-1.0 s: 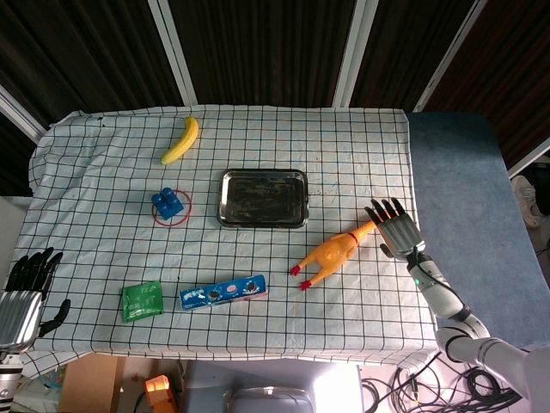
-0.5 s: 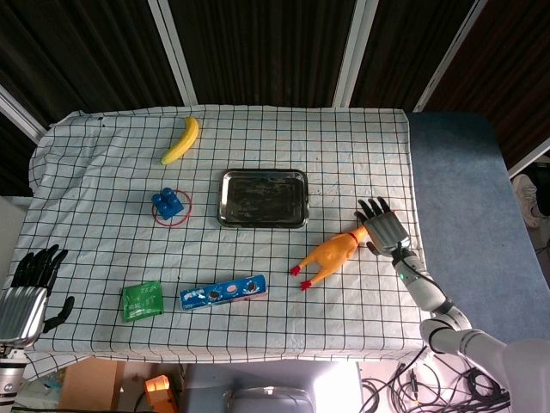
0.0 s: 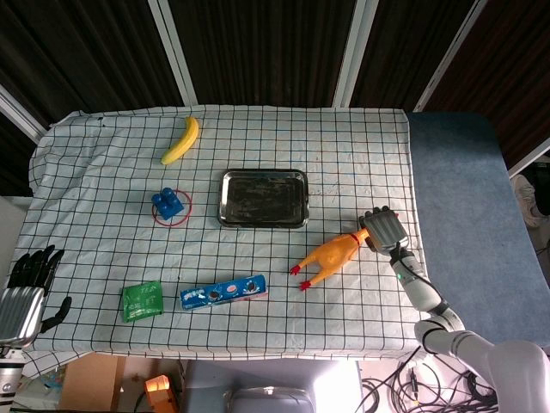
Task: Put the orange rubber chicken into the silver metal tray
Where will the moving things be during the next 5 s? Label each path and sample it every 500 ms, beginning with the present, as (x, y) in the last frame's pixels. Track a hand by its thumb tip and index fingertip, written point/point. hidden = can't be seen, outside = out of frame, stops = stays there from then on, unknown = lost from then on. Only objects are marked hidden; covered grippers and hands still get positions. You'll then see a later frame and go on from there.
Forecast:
orange rubber chicken: (342, 250) (328, 237) (301, 240) (257, 249) (228, 255) (220, 257) (221, 263) (224, 263) (226, 257) stops
left robot hand: (70, 298)/(64, 250) (72, 301)/(68, 254) (116, 308)/(120, 261) (164, 304)/(173, 253) (193, 290)/(200, 236) (205, 285)/(212, 234) (205, 284)/(214, 249) (210, 287)/(218, 246) (216, 283)/(220, 232) (216, 276)/(221, 240) (210, 274)/(214, 235)
right robot hand: (366, 238)/(360, 219) (356, 244)/(350, 224) (336, 249)/(328, 228) (295, 257)/(284, 235) (267, 262)/(255, 240) (260, 263)/(248, 241) (260, 263)/(250, 241) (264, 263)/(252, 240) (265, 261)/(254, 238) stops

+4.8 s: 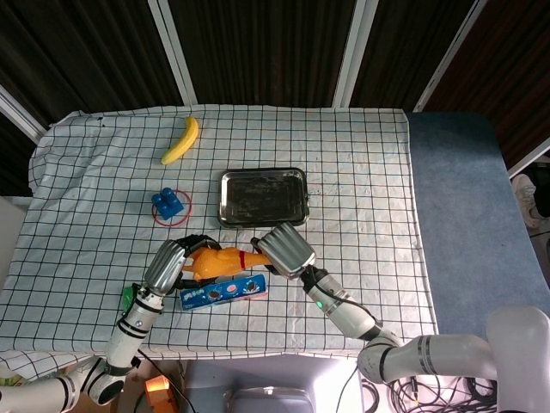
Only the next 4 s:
orange rubber chicken: (225, 262) (231, 252) (255, 222) (265, 196) (270, 196) (281, 196) stops
left robot hand: (214, 279)/(221, 249) (203, 268)/(203, 215) (138, 250)/(122, 195) (110, 244)/(88, 191) (104, 240)/(81, 188) (106, 239)/(82, 188) (107, 242)/(86, 190) (89, 256)/(75, 207) (65, 306)/(58, 261)
right robot hand: (265, 265)/(253, 241) (273, 261)/(261, 237) (294, 232)/(286, 213) (293, 209)/(287, 188) (295, 214)/(285, 183) (302, 212)/(290, 168) (304, 215)/(292, 171) (306, 225)/(286, 177) (433, 283)/(442, 229)

